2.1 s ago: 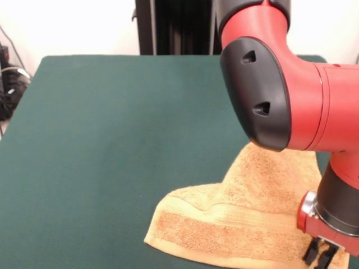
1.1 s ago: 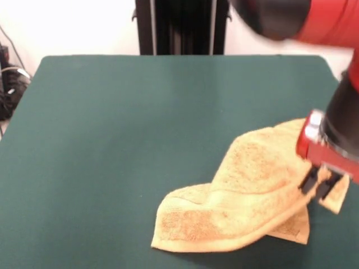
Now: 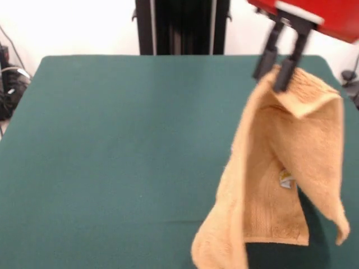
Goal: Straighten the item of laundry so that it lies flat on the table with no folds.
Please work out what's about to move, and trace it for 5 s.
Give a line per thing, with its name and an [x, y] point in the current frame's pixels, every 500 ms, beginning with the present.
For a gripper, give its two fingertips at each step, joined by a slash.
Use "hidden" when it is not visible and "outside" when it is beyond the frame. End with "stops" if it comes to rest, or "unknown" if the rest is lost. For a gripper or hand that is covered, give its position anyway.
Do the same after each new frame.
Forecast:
orange towel: [275, 171] [208, 146] [173, 149] [171, 188] stops
gripper: [269, 86]/[269, 86] [190, 39]/[190, 39] [146, 45]/[146, 45] [161, 66]/[132, 52] [160, 64]/[131, 51] [161, 105]/[132, 92] [158, 194]/[133, 181] [159, 237]/[135, 226] [152, 252]/[141, 247] [146, 254]/[146, 254] [146, 254]/[146, 254]

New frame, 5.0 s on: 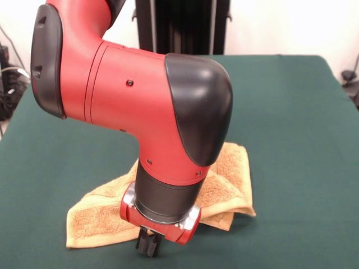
gripper: [146, 254]/[146, 254] [149, 255]/[142, 251] [174, 262]/[150, 252] [196, 259]/[167, 247] [220, 229]/[192, 219] [228, 210]/[200, 201] [232, 215]/[205, 207] [242, 226]/[217, 218] [247, 229]/[221, 221] [234, 225]/[233, 225] [234, 225]/[234, 225]

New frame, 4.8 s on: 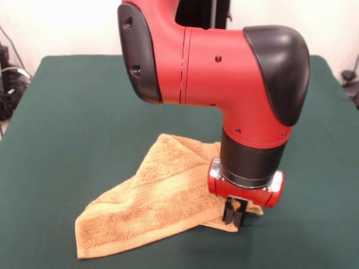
gripper: [233, 225]/[233, 225] [236, 223]/[236, 223] [243, 191]/[243, 191] [251, 179]/[251, 179] [271, 188]/[237, 179] [270, 187]/[237, 178] [265, 195]/[234, 187] [261, 213]/[233, 206] [263, 216]/[236, 210] [266, 214]/[241, 207] [267, 200]/[241, 193]

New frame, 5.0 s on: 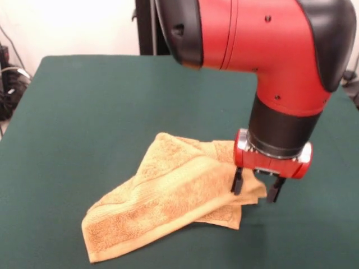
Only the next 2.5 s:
gripper: [267, 203]/[241, 196] [273, 156]/[245, 149] [263, 134]/[233, 127] [241, 137]/[213, 130] [217, 157]/[193, 150] [195, 167]/[173, 159]

